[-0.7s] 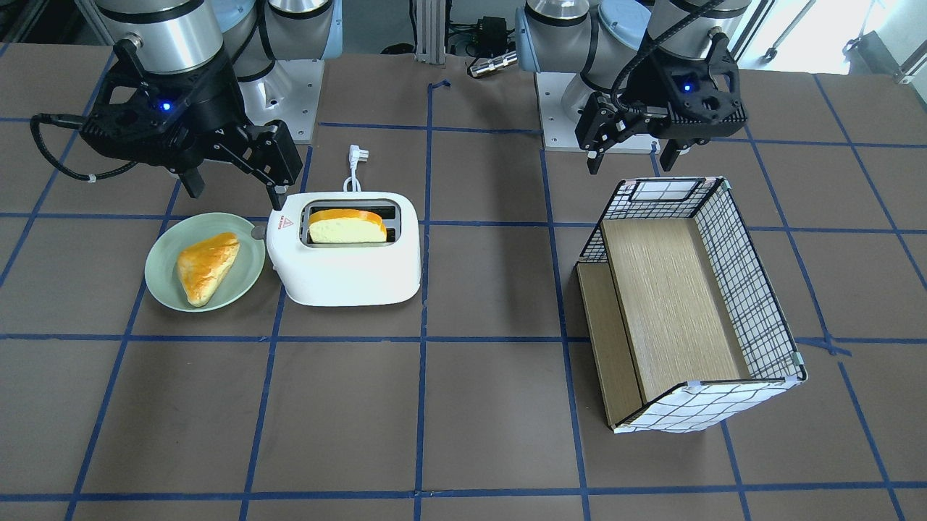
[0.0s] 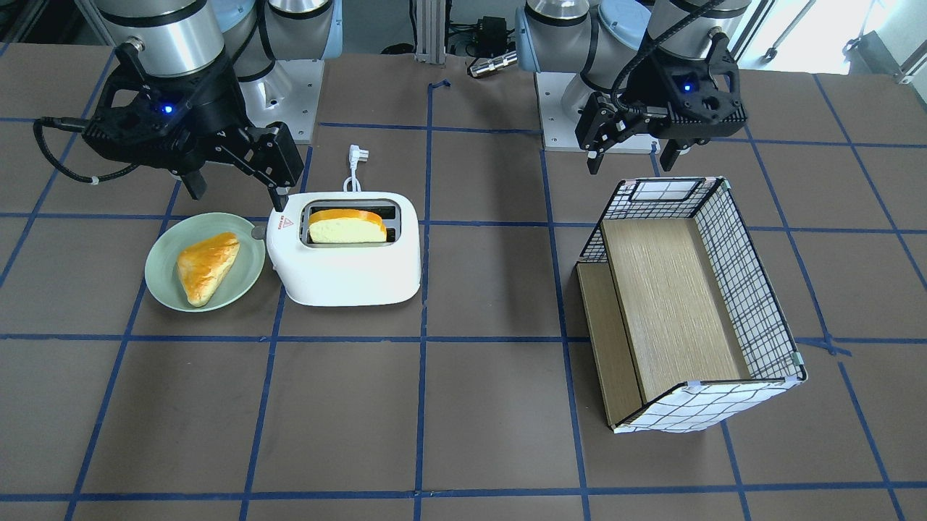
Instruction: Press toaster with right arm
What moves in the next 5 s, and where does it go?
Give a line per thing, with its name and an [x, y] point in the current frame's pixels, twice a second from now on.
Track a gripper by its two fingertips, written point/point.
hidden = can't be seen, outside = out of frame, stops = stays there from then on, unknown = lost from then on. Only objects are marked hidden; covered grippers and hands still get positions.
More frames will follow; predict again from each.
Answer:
robot's right gripper: [280, 207]/[203, 195] [279, 207]/[203, 194] [277, 201]/[200, 189] [270, 204]/[199, 193] [226, 212]/[215, 211] [209, 204]/[209, 204] [226, 212]/[226, 212] [248, 219]/[248, 219] [253, 224]/[253, 224] [256, 226]/[256, 226] [257, 231]/[257, 231]

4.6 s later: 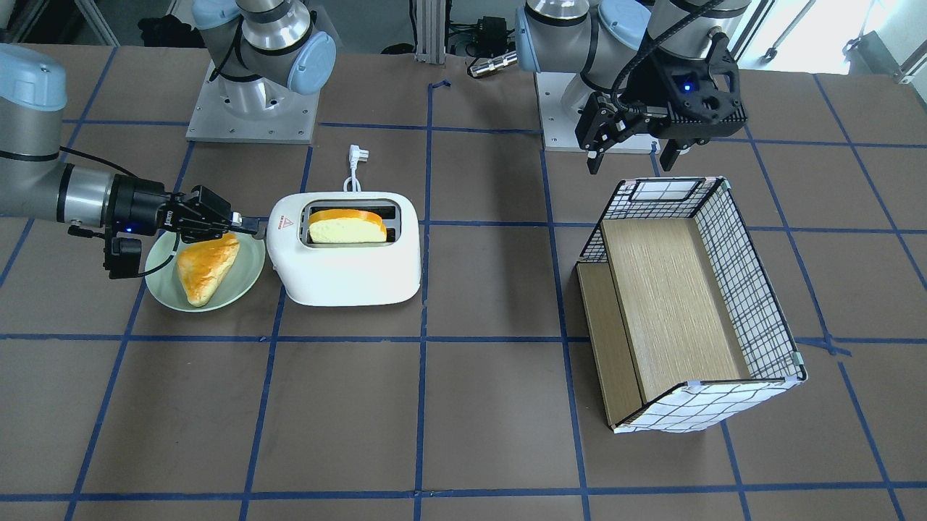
robot's right gripper: [257, 228]/[257, 228] [257, 232]/[257, 232] [260, 237]/[260, 237] [262, 241]/[262, 241] [262, 243]/[262, 243] [248, 241]/[248, 241] [180, 214]/[180, 214] [124, 147]/[119, 147] [187, 144]/[180, 143] [201, 177]/[180, 173] [213, 207]/[138, 194]

